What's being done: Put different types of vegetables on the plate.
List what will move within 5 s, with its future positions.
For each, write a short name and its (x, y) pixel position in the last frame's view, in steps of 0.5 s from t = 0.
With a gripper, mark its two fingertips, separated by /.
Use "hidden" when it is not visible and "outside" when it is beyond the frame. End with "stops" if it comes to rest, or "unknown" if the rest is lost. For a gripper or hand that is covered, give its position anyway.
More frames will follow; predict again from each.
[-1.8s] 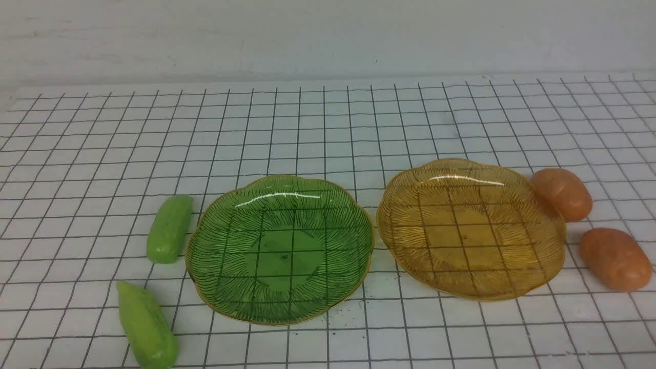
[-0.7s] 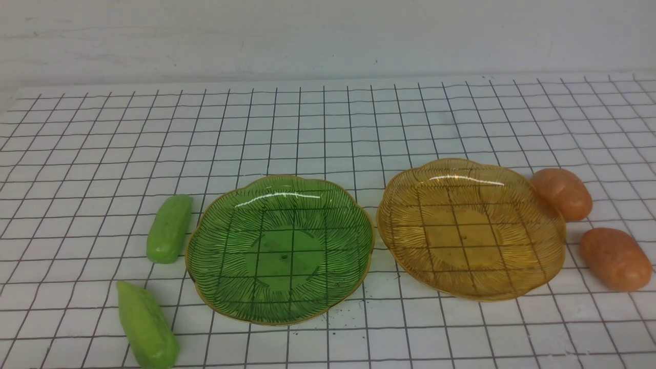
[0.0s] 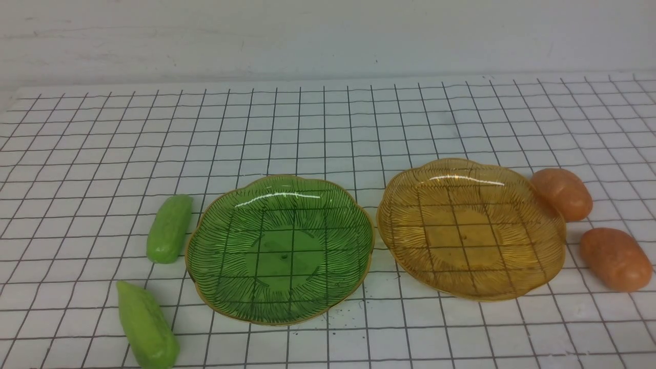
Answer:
brown potato: (616, 259) (616, 259) (616, 259) (616, 259) (611, 254) (585, 228) (560, 201) (534, 183) (507, 193) (481, 204) (481, 204)
robot's right gripper: outside outside outside outside (630, 264)/outside (589, 257)/(646, 248) (614, 252)/outside (501, 192)/(540, 190) (474, 196)/(523, 189) (550, 154)/(608, 148) (546, 186)/(594, 188)

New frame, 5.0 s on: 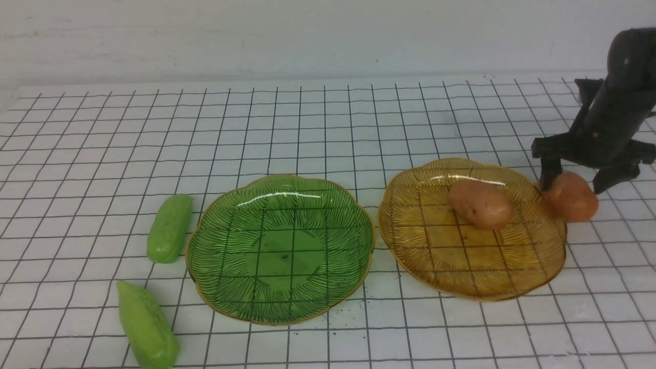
brown potato: (481, 204) (475, 207) (463, 218) (458, 213) (453, 208) stops
brown potato: (568, 196) (575, 180) (563, 178) (536, 208) (509, 238) (505, 249) stops
robot's left gripper: outside outside outside outside outside outside outside (68, 349)/(68, 349) outside (105, 352)/(143, 337) (126, 336)/(160, 320)
robot's right gripper: (546, 186)/(594, 188) (555, 173)/(595, 173) (540, 166)/(586, 166) (496, 228)/(540, 224) (487, 205)/(541, 207) (609, 248)/(632, 244) outside outside outside outside outside

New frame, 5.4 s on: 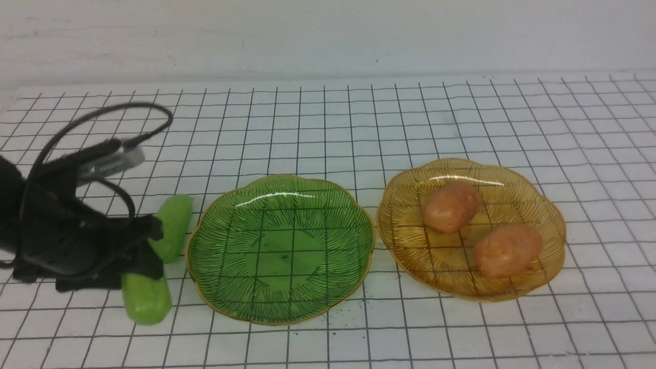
green cucumber: (144, 282) (249, 244) (244, 235) (239, 236) stops
green cucumber: (169, 229) (169, 229) (169, 229) (168, 229) (182, 222) (224, 223) (293, 244) (300, 247) stops
robot's left gripper: (127, 284)/(157, 274) (249, 228)/(278, 225) (170, 194)/(214, 188) (150, 219)/(191, 209) (151, 217)/(178, 211) (235, 225)/(263, 230) (257, 230)/(291, 245) (272, 254)/(272, 254) (261, 240)/(261, 240) (205, 179)/(205, 179) (17, 309)/(17, 309)

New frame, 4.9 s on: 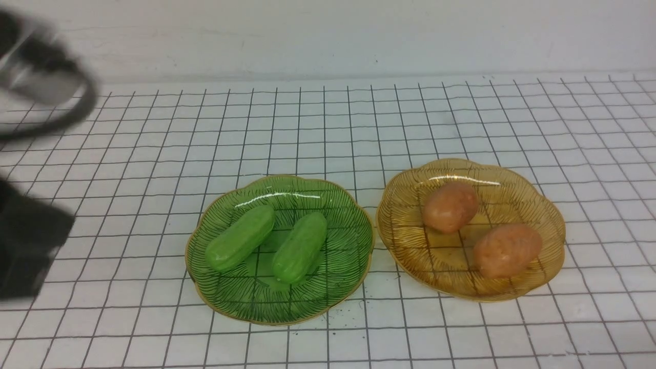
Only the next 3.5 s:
robot's left gripper: (65, 217)/(65, 217) outside (41, 305)/(41, 305) (54, 316)/(54, 316) outside outside stops

